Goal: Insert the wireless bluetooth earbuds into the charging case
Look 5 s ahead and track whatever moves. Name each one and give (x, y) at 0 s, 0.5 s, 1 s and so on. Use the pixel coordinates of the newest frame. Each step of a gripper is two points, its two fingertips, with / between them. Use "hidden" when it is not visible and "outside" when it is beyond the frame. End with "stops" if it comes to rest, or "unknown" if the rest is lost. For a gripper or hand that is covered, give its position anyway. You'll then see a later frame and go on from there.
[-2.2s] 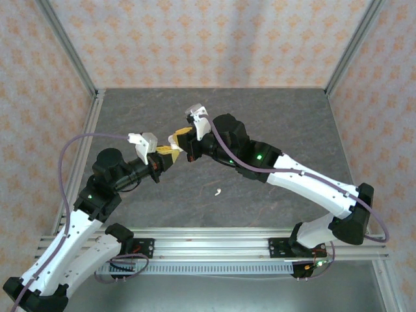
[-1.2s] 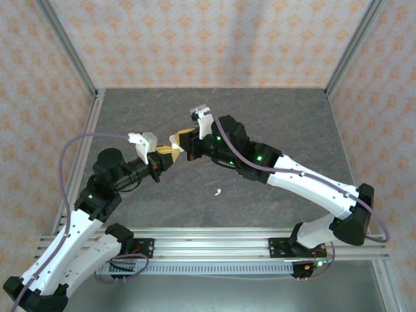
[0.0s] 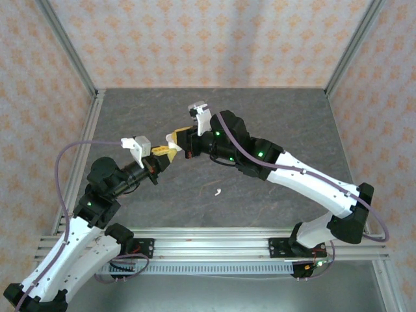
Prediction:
white charging case: (174, 142) (173, 141) (172, 141) (171, 140) (171, 140) (171, 140) (173, 139) (174, 138) (174, 136) (175, 136) (176, 133)
white earbud: hidden hidden hidden (188, 127) (234, 170) (241, 186) stops
robot's left gripper: (172, 149)/(172, 149) (171, 148)/(171, 148) (171, 148)/(171, 148) (170, 148)/(170, 148) (170, 149)/(170, 149) (170, 149)/(170, 149) (173, 148)/(173, 148) (172, 145)/(172, 145) (173, 144)/(173, 144) (174, 142)/(174, 143) (172, 139)/(175, 142)
robot's right gripper: (175, 134)/(175, 134) (174, 133)/(174, 132) (174, 131)/(174, 131) (183, 119)/(183, 119) (242, 166)/(243, 166) (239, 179)/(248, 183) (221, 134)/(232, 140) (188, 127)/(199, 137) (174, 127)/(184, 138) (172, 129)/(177, 136) (174, 128)/(177, 132)

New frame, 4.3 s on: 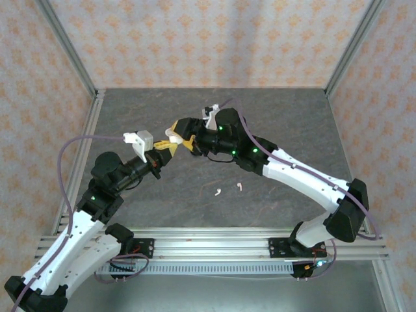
white charging case: (174, 136) (175, 134) (176, 132) (177, 131) (176, 131) (176, 131) (176, 133) (174, 137) (174, 149) (194, 170) (205, 174)
robot's left gripper: (174, 143)/(174, 143) (173, 141)/(173, 141) (171, 137)/(178, 142) (175, 136)/(182, 140) (177, 135)/(183, 139) (178, 135)/(183, 139) (179, 136)/(182, 138) (178, 141)/(180, 143) (174, 153)/(176, 155) (198, 176)/(200, 180) (205, 178)/(206, 181)
robot's right gripper: (172, 129)/(180, 138) (172, 128)/(175, 132) (178, 127)/(181, 130) (179, 127)/(181, 129) (178, 128)/(180, 130) (178, 128)/(180, 131) (178, 129)/(181, 131) (184, 127)/(190, 133) (235, 161)/(245, 165) (238, 185)/(248, 187) (235, 184)/(245, 184)

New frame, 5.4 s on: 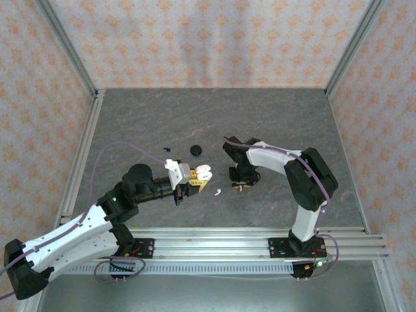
white charging case: (204, 173) (205, 172) (204, 169) (206, 163) (206, 162) (206, 161) stops
white earbud: (240, 187) (241, 187) hidden hidden (202, 162) (203, 161) (205, 161) (206, 161) (203, 162) stops
robot's left gripper: (205, 176)/(206, 180) (205, 175)/(207, 178) (205, 173)/(206, 176) (207, 166)/(208, 170) (207, 165)/(209, 169) stops
robot's right gripper: (237, 186)/(244, 186) (240, 186)/(242, 186) (243, 166)/(245, 166) (227, 147)/(228, 147) (203, 152)/(203, 151) (206, 151)/(207, 151) (211, 153)/(211, 152) (209, 155)/(209, 155) (206, 157)/(207, 156) (205, 159)/(206, 158) (201, 161)/(211, 153)

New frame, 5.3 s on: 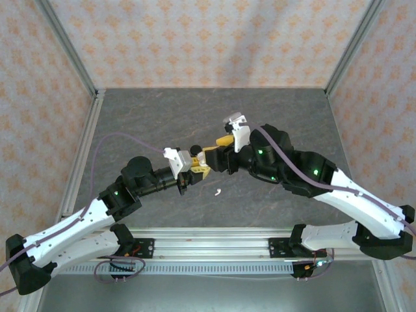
white charging case: (205, 159) (198, 162) (190, 165) (188, 167) (189, 167) (190, 167) (190, 167) (194, 165) (196, 160) stops
white earbud: (203, 162) (196, 165) (188, 169) (186, 170) (187, 171) (188, 171) (189, 171) (192, 168) (194, 164) stops
white earbud: (218, 192) (218, 192) (218, 192) (219, 191) (220, 190) (221, 189) hidden (222, 152) (211, 153) hidden hidden
robot's left gripper: (207, 163)/(209, 166) (201, 163)/(203, 167) (190, 170)/(192, 173) (188, 171)/(191, 174) (190, 171)/(192, 174) (191, 171)/(193, 175) (190, 171)/(192, 174) (194, 168)/(196, 172) (197, 164)/(199, 167) stops
robot's right gripper: (205, 150)/(217, 142) (224, 143)/(233, 142) (224, 182)/(232, 185) (215, 188)/(223, 190) (216, 190)/(222, 191) (219, 190)/(223, 190) (225, 169)/(226, 169) (227, 145)/(227, 145) (209, 150)/(210, 150) (202, 156)/(202, 155) (200, 155)/(201, 154)

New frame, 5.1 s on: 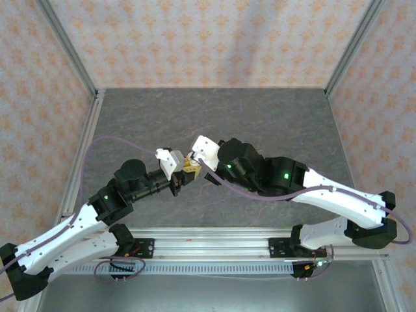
robot's right gripper: (200, 154)/(200, 154) (199, 154)/(200, 153) (201, 156)/(202, 155) (200, 158)/(201, 156) (200, 162)/(203, 156) (202, 165)/(208, 153) (208, 140)/(224, 130) (195, 159)/(207, 153) (198, 158)/(209, 153) stops

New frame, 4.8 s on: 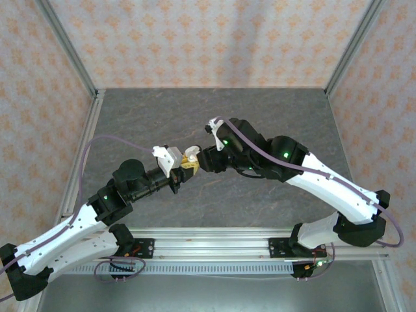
white charging case: (193, 154) (195, 156) (198, 159) (204, 161) (207, 162) (204, 157) (188, 138) (174, 131) (178, 131) (183, 131) hidden
white earbud: (192, 158) (193, 160) (196, 161) (202, 163) (205, 164) hidden hidden hidden hidden hidden hidden
white earbud: hidden hidden (203, 160) (208, 163) (212, 164) hidden hidden hidden hidden hidden hidden
robot's left gripper: (195, 158)/(197, 161) (195, 159)/(197, 162) (198, 163)/(200, 167) (205, 163)/(206, 166) (209, 163)/(210, 166) (205, 158)/(207, 162) (189, 142)/(192, 144) (173, 135)/(176, 134) (183, 132)/(186, 132) (177, 129)/(186, 128) (179, 131)/(190, 132)
robot's right gripper: (200, 157)/(210, 152) (205, 153)/(214, 149) (203, 139)/(211, 138) (197, 149)/(202, 149) (203, 152)/(208, 152) (207, 152)/(212, 152) (221, 151)/(228, 151) (230, 153)/(237, 155) (226, 157)/(233, 160) (224, 159)/(231, 162) (229, 166)/(236, 170)

